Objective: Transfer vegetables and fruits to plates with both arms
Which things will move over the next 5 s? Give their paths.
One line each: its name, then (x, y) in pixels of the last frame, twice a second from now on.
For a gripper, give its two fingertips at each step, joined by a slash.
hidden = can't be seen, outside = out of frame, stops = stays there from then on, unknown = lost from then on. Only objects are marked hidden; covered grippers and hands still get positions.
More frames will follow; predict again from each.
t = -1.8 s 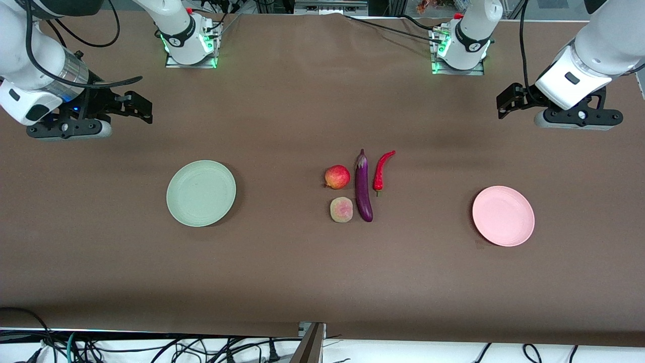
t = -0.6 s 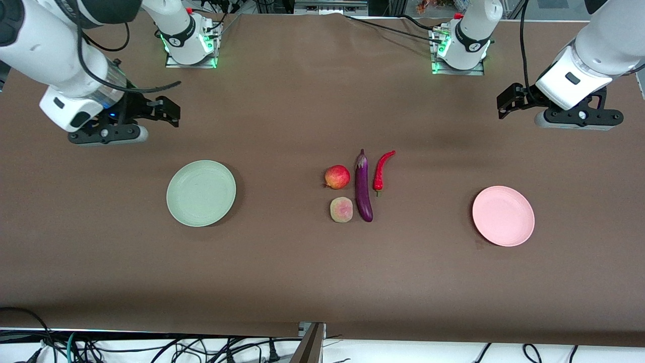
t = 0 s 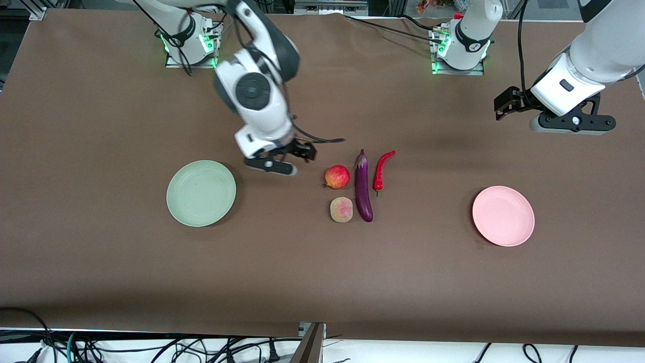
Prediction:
red pomegranate: (337, 176) (337, 176) (337, 176) (337, 178) (311, 181) (265, 185) (231, 187) (206, 186) (198, 186) stops
red chili pepper: (381, 170) (381, 170) (381, 170) (381, 170) (381, 170) (381, 170) (381, 170) (381, 170) (410, 177) (453, 186) (488, 196)
robot's left gripper: (498, 116)/(538, 119) (499, 117)/(538, 119) (499, 117)/(538, 119) (499, 117)/(538, 119) (496, 113)/(535, 115) (463, 124)/(497, 129) (403, 155)/(430, 164) (378, 166)/(402, 172) (372, 166)/(387, 170) (409, 173)/(414, 174) (492, 189)/(497, 190)
robot's right gripper: (276, 154)/(305, 160) (321, 161)/(346, 170) (326, 166)/(350, 175) (326, 171)/(349, 178) (319, 173)/(341, 180) (267, 172)/(293, 176) (195, 187)/(221, 186) (183, 185)/(206, 184) (181, 187)/(208, 186) (197, 187)/(225, 190) (270, 184)/(297, 192)

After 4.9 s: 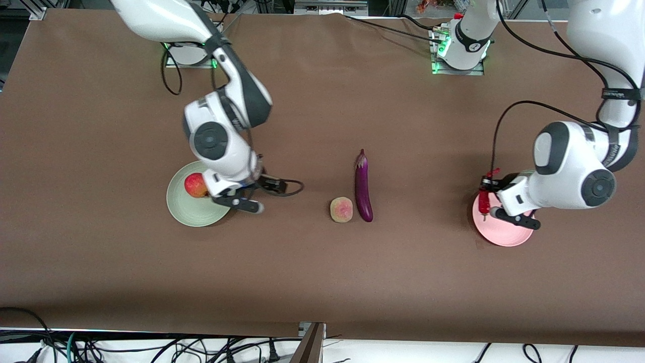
pale pink peach: (342, 210) (342, 210) (342, 210) (342, 211) (325, 212) (271, 211) (238, 201) (216, 190) stops
red chili pepper: (486, 193) (493, 206) (498, 214) stops
purple eggplant: (363, 188) (363, 188) (363, 188) (363, 188) (363, 188) (363, 188) (363, 188) (363, 188) (397, 191) (485, 200) (517, 203)
robot's left gripper: (482, 187)/(487, 188) (503, 203)/(510, 206) (495, 203)/(519, 214) (490, 202)/(517, 214) (478, 197)/(503, 211) (418, 178)/(443, 189) (349, 174)/(376, 178) (350, 181)/(370, 184) (380, 186)/(391, 187) (484, 195)/(494, 197) (515, 199)/(525, 202)
robot's right gripper: (252, 185)/(280, 192) (320, 187)/(345, 197) (327, 203)/(351, 210) (329, 205)/(354, 210) (324, 212)/(345, 216) (259, 210)/(283, 210) (207, 189)/(229, 187) (200, 191)/(223, 190) (190, 186)/(219, 185) (183, 179)/(214, 179) (165, 163)/(200, 162)

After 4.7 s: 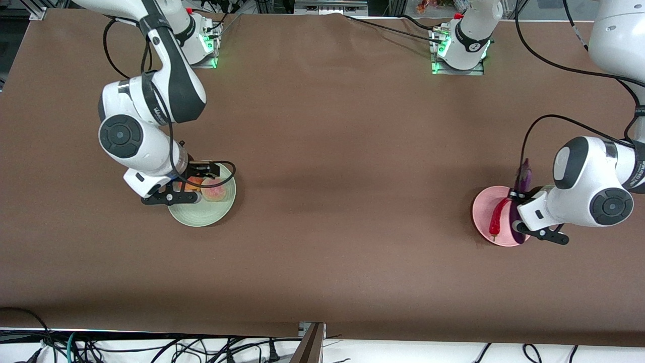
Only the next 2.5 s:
purple eggplant: (521, 204) (515, 203) (508, 203) stops
robot's left gripper: (510, 197)/(520, 200) (513, 200)/(525, 205) (508, 204)/(537, 217) (497, 178)/(535, 190) (518, 158)/(560, 160) (530, 138)/(569, 138)
robot's right gripper: (180, 177)/(212, 177) (156, 153)/(193, 152) (132, 130)/(171, 130) (131, 131)/(168, 131) (119, 131)/(157, 130) (101, 120)/(139, 119)

